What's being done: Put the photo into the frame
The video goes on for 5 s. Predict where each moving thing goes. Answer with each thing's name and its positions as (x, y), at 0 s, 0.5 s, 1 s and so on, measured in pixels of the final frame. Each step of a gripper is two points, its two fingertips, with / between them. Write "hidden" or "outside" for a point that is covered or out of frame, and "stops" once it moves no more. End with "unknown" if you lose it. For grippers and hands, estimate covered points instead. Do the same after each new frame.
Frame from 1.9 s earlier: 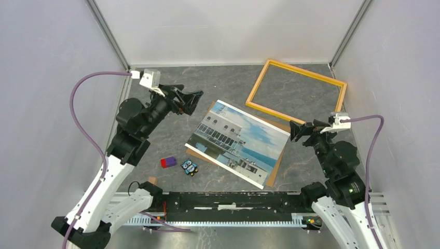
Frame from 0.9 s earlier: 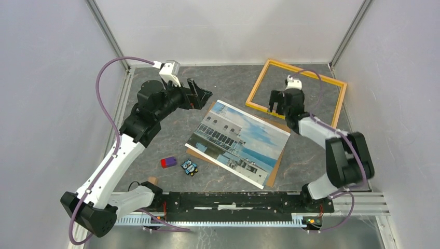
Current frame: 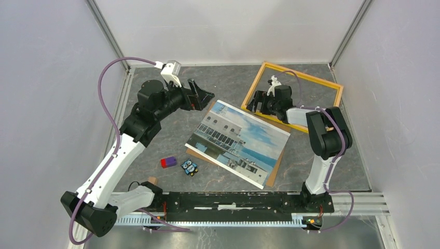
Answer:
robot's left gripper: (197, 92)/(214, 94) (199, 93)/(215, 95) (211, 101)/(226, 99) (216, 122)/(230, 115) (218, 138)/(229, 127) (219, 138)/(229, 126) (219, 138)/(230, 126) (221, 138)/(231, 127) (223, 139)/(233, 127) (223, 139)/(234, 127) (227, 140)/(237, 129)
robot's right gripper: (248, 108)/(261, 109) (256, 110)/(273, 108) (277, 144)/(294, 145) (282, 142)/(295, 146) (280, 140)/(291, 145) (279, 140)/(286, 146) (279, 138)/(286, 145) (281, 134)/(286, 142) (281, 134)/(288, 142) (284, 131)/(290, 139) (283, 132)/(286, 141)

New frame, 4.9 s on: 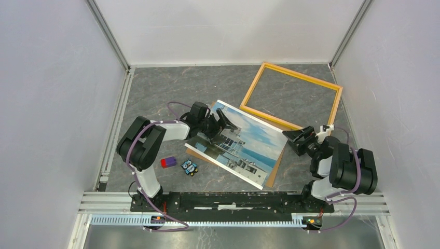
clear plastic pane: (239, 142) (239, 142) (239, 142) (239, 142) (239, 141) (240, 141) (240, 141) (240, 141) (241, 140) (247, 125) (261, 105)
robot's left gripper: (226, 140)/(236, 128) (227, 141)/(237, 129) (227, 141)/(238, 129) (228, 141)/(238, 129) (228, 141)/(238, 129) (229, 141)/(238, 129) (229, 141)/(238, 129) (229, 141)/(238, 129) (227, 131)/(238, 121) (208, 99)/(223, 97) (210, 103)/(226, 103)
robot's right gripper: (283, 132)/(287, 140) (283, 133)/(287, 141) (282, 136)/(287, 145) (277, 133)/(282, 140) (272, 127)/(276, 134) (269, 137)/(273, 145) (266, 145)/(270, 151) (268, 144)/(270, 149) (270, 149)/(270, 149) (268, 129)/(268, 129) (286, 89)/(286, 89)

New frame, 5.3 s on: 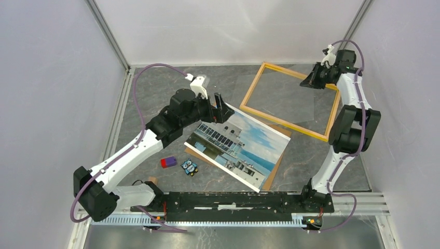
clear plastic pane: (274, 96) (280, 96) (287, 95) (291, 96) stops
robot's right gripper: (302, 84)/(302, 84) (319, 87)/(319, 87) (316, 89)/(316, 89) (321, 86)/(321, 86) (322, 86)/(322, 86) (322, 86)/(322, 86) (323, 86)/(323, 86) (322, 86)/(322, 86) (322, 87)/(322, 87) (322, 88)/(322, 88) (322, 91)/(322, 91)

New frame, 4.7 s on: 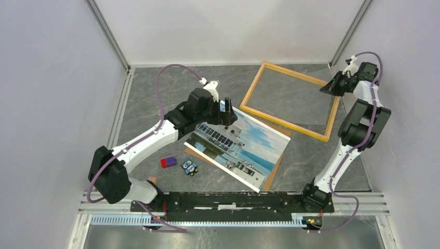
robot's right gripper: (322, 90)/(322, 90) (323, 91)/(323, 91) (323, 92)/(323, 92) (323, 92)/(323, 92) (324, 92)/(324, 92) (324, 92)/(324, 92) (324, 92)/(324, 92) (323, 91)/(325, 92) (320, 90)/(334, 96) (329, 97)/(347, 104) (307, 95)/(324, 100)

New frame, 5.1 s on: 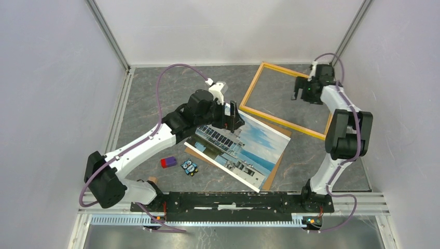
photo of a seaside building: (238, 144) (238, 144) (238, 144) (238, 144) (238, 144) (238, 144) (238, 144) (239, 143) (239, 143) (237, 142) (229, 140)
robot's left gripper: (227, 118)/(244, 122) (227, 118)/(244, 122) (226, 118)/(243, 122) (214, 139)/(230, 139) (179, 136)/(195, 127) (180, 146)/(194, 137) (186, 142)/(197, 131) (188, 142)/(194, 132) (191, 137)/(194, 132) (190, 131)/(190, 131) (186, 121)/(186, 121)
robot's right gripper: (293, 98)/(310, 102) (249, 138)/(263, 132) (260, 160)/(274, 155) (257, 153)/(271, 148) (257, 157)/(270, 151) (255, 155)/(267, 149) (253, 153)/(266, 147) (253, 152)/(265, 146) (252, 152)/(265, 145) (242, 165)/(255, 151) (225, 178)/(235, 159)

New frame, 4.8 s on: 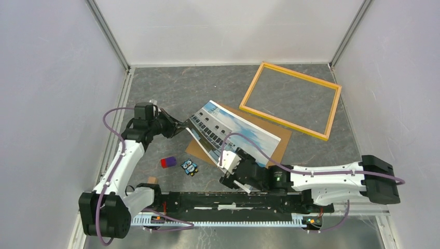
photo of a seaside building: (232, 142) (223, 136) (220, 131) (217, 129) (199, 121) (185, 111) (207, 102) (234, 97) (253, 96) (256, 96) (257, 96)
robot's left gripper: (187, 125)/(187, 125) (183, 111)/(183, 111) (180, 106)/(180, 106) (177, 104)/(177, 104) (169, 104)/(175, 92) (144, 90)/(158, 79) (148, 80)/(162, 68) (169, 81)/(181, 70) (201, 95)/(215, 87) (212, 98)/(226, 92) (211, 101)/(226, 97)
robot's right gripper: (226, 176)/(237, 158) (228, 180)/(237, 163) (238, 171)/(248, 161) (245, 162)/(246, 161) (242, 151)/(242, 151) (238, 110)/(238, 110) (246, 108)/(246, 108) (270, 104)/(270, 104) (291, 100)/(291, 100) (290, 96)/(305, 94) (262, 125)/(273, 129)

